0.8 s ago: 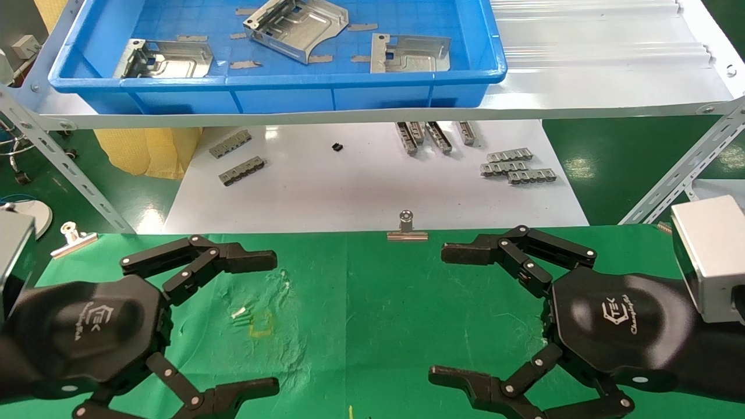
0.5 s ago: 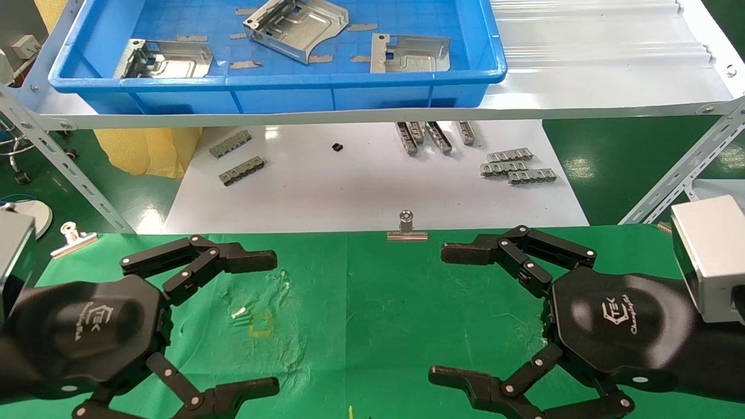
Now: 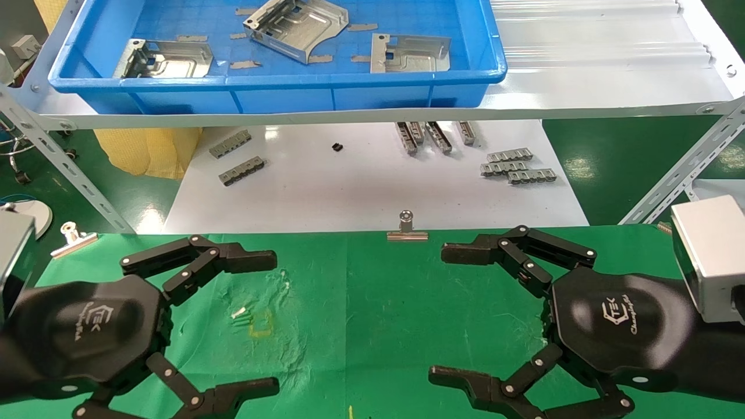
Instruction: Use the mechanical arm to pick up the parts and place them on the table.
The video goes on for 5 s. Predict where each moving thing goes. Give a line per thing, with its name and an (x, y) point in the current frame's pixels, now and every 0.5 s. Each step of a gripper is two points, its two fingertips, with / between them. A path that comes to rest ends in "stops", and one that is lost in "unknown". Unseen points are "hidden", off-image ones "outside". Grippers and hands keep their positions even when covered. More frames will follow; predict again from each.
robot's left gripper: (274, 373)/(273, 270) (274, 373)/(273, 270) (274, 373)/(273, 270) (274, 373)/(273, 270) (274, 373)/(273, 270) (274, 373)/(273, 270) (279, 312)/(271, 220) (280, 25)/outside (280, 5)/outside (292, 14)/outside (290, 14)/(265, 0)
robot's right gripper: (476, 359)/(476, 264) (476, 359)/(476, 264) (476, 359)/(476, 264) (472, 353)/(473, 267) (462, 335)/(464, 279) (456, 314)/(457, 295) (456, 307)/(456, 302) (456, 307)/(456, 302) (456, 307)/(456, 302) (457, 316)/(458, 293) (463, 338)/(465, 277)

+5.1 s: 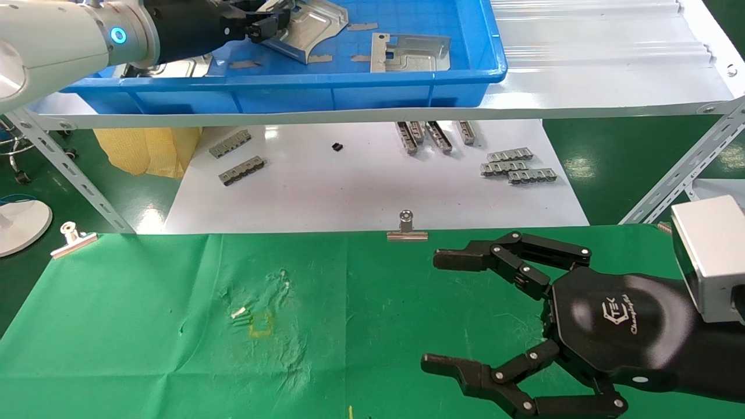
silver sheet-metal bracket: (296, 26) (300, 14) (314, 0) (338, 77) (283, 293) (277, 307) (271, 320) (268, 328) stops
robot's left gripper: (288, 13)/(267, 2) outside outside (312, 57)/(308, 48) (284, 244)/(283, 235) (273, 287)/(273, 279) (272, 292)/(272, 281) (271, 272)/(266, 245) (269, 275)/(258, 230) (269, 270)/(255, 216) (270, 275)/(256, 213)
robot's right gripper: (465, 343)/(467, 274) (474, 356)/(475, 265) stops

